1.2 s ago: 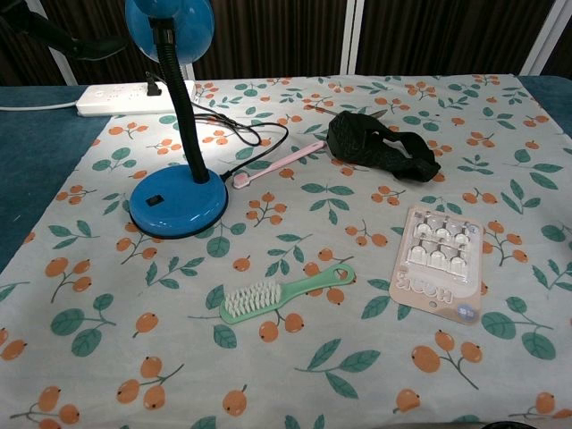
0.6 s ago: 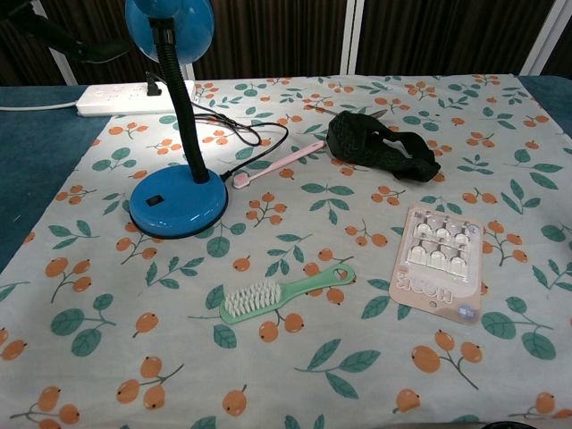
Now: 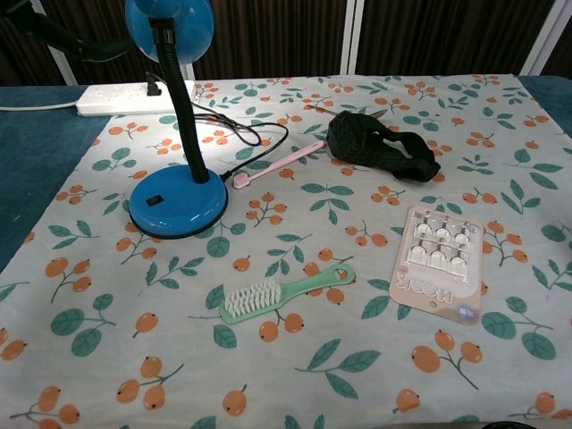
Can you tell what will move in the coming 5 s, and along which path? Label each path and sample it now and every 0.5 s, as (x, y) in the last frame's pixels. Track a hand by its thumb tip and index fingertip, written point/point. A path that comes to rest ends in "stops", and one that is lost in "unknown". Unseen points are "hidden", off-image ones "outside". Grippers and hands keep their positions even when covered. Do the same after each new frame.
left robot hand: (130, 44)/(116, 0) (72, 94)/(88, 44) (45, 185)/(93, 140) (82, 220)/(126, 187) (101, 221)/(144, 189) (106, 223)/(148, 192) (109, 225)/(152, 196) (113, 227)/(158, 199) (114, 222)/(157, 194) (77, 184)/(113, 121) outside

